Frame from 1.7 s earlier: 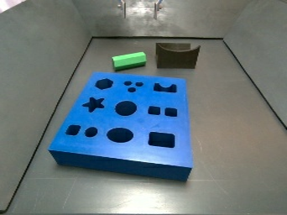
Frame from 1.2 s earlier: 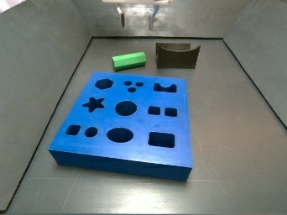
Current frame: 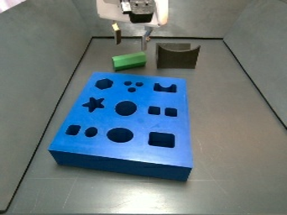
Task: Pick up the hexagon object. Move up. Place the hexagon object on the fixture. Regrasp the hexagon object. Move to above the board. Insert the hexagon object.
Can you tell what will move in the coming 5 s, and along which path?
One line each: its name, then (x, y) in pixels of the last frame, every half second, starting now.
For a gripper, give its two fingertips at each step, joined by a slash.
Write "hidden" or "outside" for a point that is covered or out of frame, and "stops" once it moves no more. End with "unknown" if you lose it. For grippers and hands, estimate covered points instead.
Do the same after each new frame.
green hexagonal prism: (129, 61) (129, 61) (129, 61) (130, 62) (131, 62) (131, 61) (132, 56) (132, 50) (133, 43) (133, 37) (133, 29)
gripper: (144, 50)/(121, 45) (138, 55)/(115, 51) (136, 60)/(114, 55) (141, 69)/(122, 62) (137, 67)/(129, 64) (137, 64)/(129, 61) (137, 63)/(129, 60) (138, 54)/(130, 50) (139, 47)/(131, 44) (140, 40)/(131, 37) (140, 34)/(131, 30)

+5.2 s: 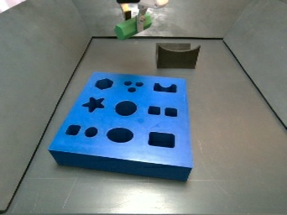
green hexagonal prism: (133, 26) (133, 20) (132, 12) (136, 4) hidden hidden (170, 0) (177, 1) (179, 11) (178, 35) (178, 44)
gripper: (140, 31)/(131, 28) (140, 24)/(130, 21) (139, 16)/(130, 13) (147, 3)/(135, 2) outside outside outside (185, 2)/(172, 3) (185, 16)/(173, 16) (183, 41)/(172, 40) (184, 49)/(172, 48)

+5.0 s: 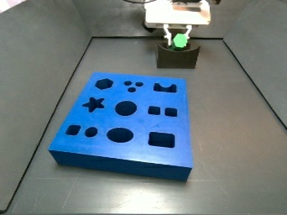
gripper: (184, 49)/(172, 48) (192, 43)/(166, 43) (197, 24)/(169, 23) (202, 5)/(171, 3) (206, 2)/outside (204, 2)/outside outside outside outside outside outside

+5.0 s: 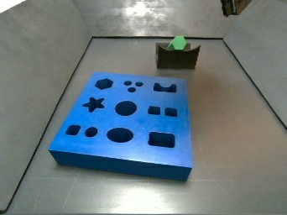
green hexagonal prism: (177, 46) (177, 46) (177, 46) (177, 46) (177, 46) (177, 46) (177, 46) (177, 46) (177, 46) (173, 43) (175, 29)
gripper: outside outside outside outside outside (190, 3)/(160, 1) (186, 23)/(158, 22) (185, 38)/(158, 37) (184, 47)/(159, 47) (179, 44)/(167, 44) (181, 32)/(168, 31)

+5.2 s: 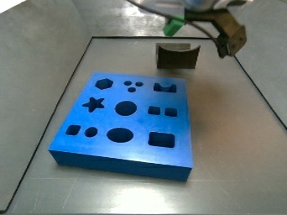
gripper: (182, 25)/(168, 25) (184, 6)/(169, 5) outside outside outside outside outside outside outside stops

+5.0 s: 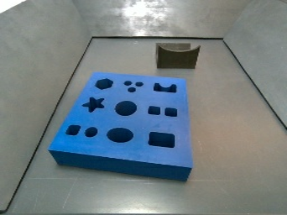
green hexagonal prism: hidden hidden hidden hidden hidden hidden (151, 0) (139, 11) (126, 27) (114, 47) (106, 60)
gripper: outside outside outside outside outside outside outside outside (140, 25)/(121, 19) (124, 49)/(109, 43) (114, 62)/(100, 56)

